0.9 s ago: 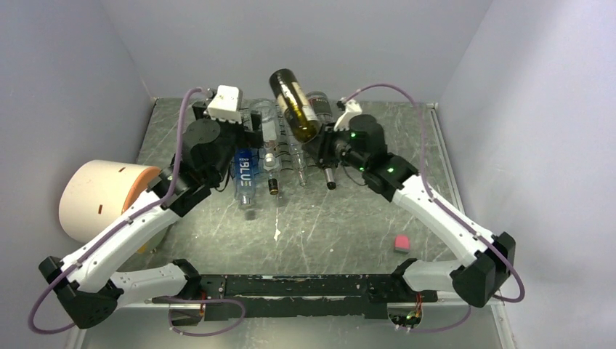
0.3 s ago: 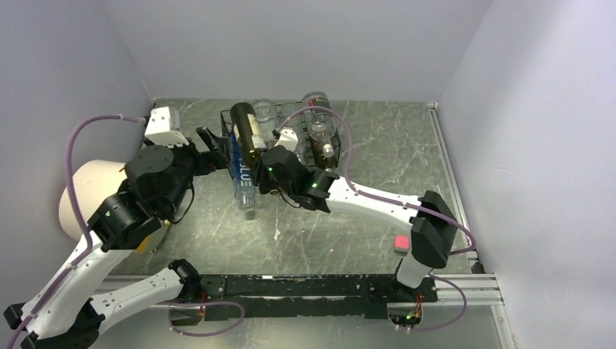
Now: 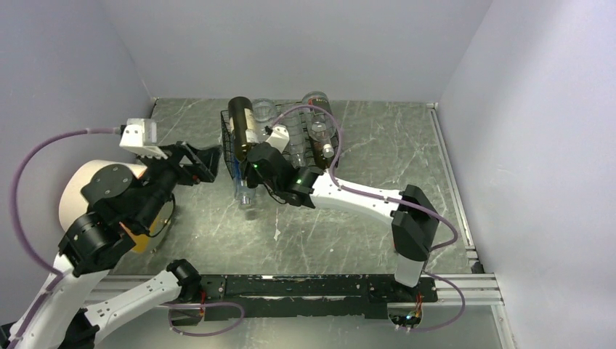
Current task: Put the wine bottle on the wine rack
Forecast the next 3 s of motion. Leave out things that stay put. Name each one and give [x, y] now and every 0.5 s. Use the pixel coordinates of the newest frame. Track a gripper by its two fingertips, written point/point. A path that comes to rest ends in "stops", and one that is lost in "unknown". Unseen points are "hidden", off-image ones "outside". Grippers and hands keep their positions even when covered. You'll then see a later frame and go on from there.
robot's left gripper: [189, 143]/[221, 144] [196, 143]/[229, 148] [198, 144]/[232, 150] [201, 144]/[234, 150] [202, 143]/[235, 149] [184, 139]/[218, 147] [138, 137]/[173, 147]
robot's right gripper: [241, 166]/[250, 167] [230, 168]/[238, 170] [231, 167]/[240, 168] [224, 160]/[250, 163] [252, 163]/[281, 161] [321, 158]/[355, 158] [381, 135]/[416, 138]

